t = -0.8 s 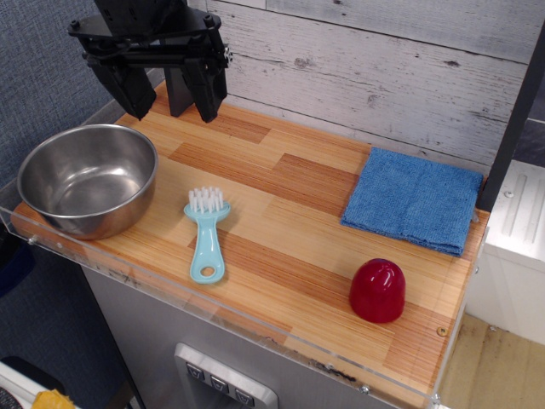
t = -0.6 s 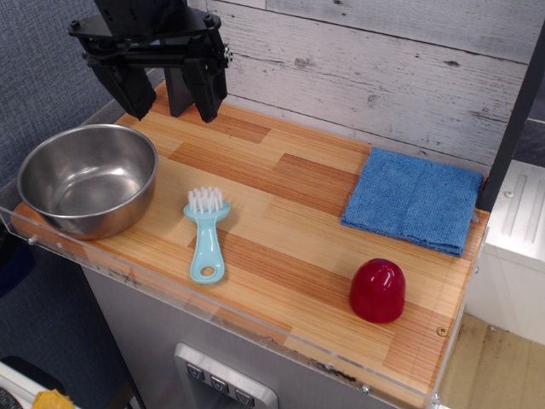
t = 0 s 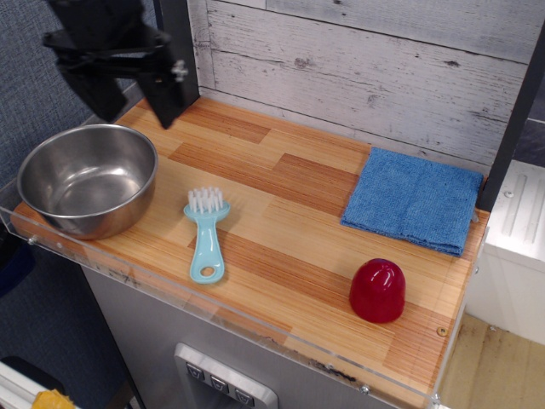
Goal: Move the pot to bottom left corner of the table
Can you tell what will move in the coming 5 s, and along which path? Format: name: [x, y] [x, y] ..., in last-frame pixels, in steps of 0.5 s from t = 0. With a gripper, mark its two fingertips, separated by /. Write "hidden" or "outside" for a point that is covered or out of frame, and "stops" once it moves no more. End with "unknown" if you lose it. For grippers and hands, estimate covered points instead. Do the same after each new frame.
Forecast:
stainless steel pot: [88, 181] [88, 181] [88, 181] [88, 181] [78, 178] [69, 174] [77, 153] [100, 102] [199, 70] [292, 83] [343, 115]
black robot gripper: [109, 121]/[168, 127] [84, 122]/[133, 137] [89, 158]/[140, 173] [95, 193]/[148, 208] [105, 197]/[138, 208] [113, 192]/[126, 199] [123, 164]/[136, 171] [151, 109]/[164, 116] [254, 76]/[268, 83] [344, 94]/[357, 101] [387, 135]/[399, 143]

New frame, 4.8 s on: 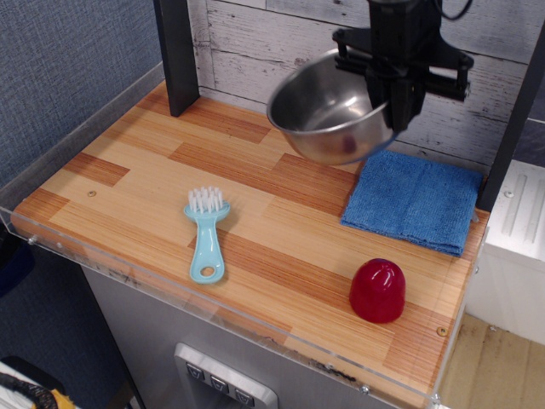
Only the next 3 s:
stainless steel pot: [337, 106] [351, 130] [366, 155] [372, 168] [373, 174] stops
black robot gripper: [385, 124]/[398, 130] [391, 153]/[402, 161] [397, 182]/[405, 191] [398, 203]/[406, 213] [395, 216]/[407, 228] [368, 201]/[409, 235] [341, 146]/[391, 173]

